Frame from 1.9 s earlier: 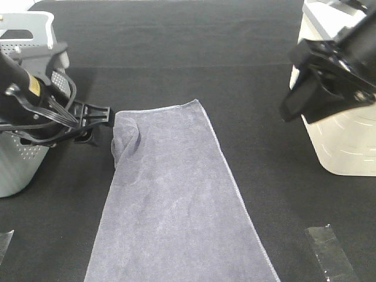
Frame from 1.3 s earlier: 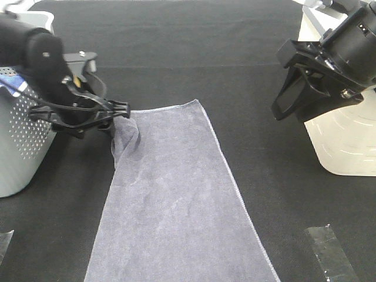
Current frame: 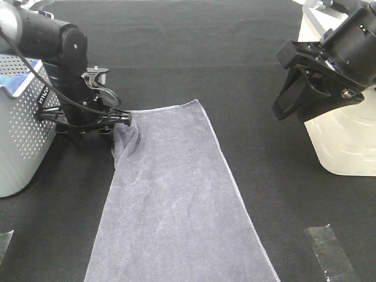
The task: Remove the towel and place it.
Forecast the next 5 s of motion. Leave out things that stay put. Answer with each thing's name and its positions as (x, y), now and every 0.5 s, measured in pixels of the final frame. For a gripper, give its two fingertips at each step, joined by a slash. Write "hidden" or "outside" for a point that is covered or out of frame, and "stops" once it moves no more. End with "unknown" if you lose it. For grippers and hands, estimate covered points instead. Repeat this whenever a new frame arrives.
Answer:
grey-purple towel: (176, 206) (176, 206) (177, 206) (176, 206) (175, 205) (175, 204) (175, 204) (175, 204) (175, 204) (175, 204) (179, 198)
left gripper: (79, 147)/(112, 147) (98, 141)/(122, 138) (111, 141)/(123, 138) (114, 130)/(118, 128) (111, 120)/(115, 120) (110, 121)/(114, 120) (110, 121)/(114, 120) (110, 121)/(114, 120) (110, 121)/(114, 120) (110, 121)/(114, 120) (112, 115)/(116, 115)
right gripper: (277, 119)/(302, 121) (280, 120)/(304, 122) (279, 116)/(303, 118) (258, 104)/(280, 107) (199, 95)/(221, 96) (182, 85)/(204, 84) (187, 92)/(206, 90) (193, 109)/(210, 106) (198, 116)/(207, 114) (201, 113)/(204, 112) (219, 100)/(222, 99)

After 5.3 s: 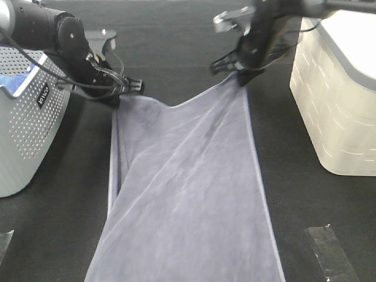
grey-purple towel: (185, 191) (190, 175) (189, 166) (190, 165) (190, 175) (190, 181) (190, 186) stops
left gripper: (115, 108)/(119, 107) (132, 61)/(136, 59) (121, 52)/(125, 51) (125, 49)/(129, 48) (129, 58)/(133, 56) (128, 72)/(132, 71) (127, 83)/(133, 82) (124, 53)/(137, 51) (122, 22)/(140, 21) outside outside
right gripper: (240, 86)/(243, 85) (253, 55)/(257, 54) (257, 32)/(260, 31) (253, 29)/(256, 27) (246, 52)/(250, 51) (241, 67)/(245, 65) (239, 75)/(247, 74) (245, 42)/(263, 40) (251, 9)/(278, 5) outside outside

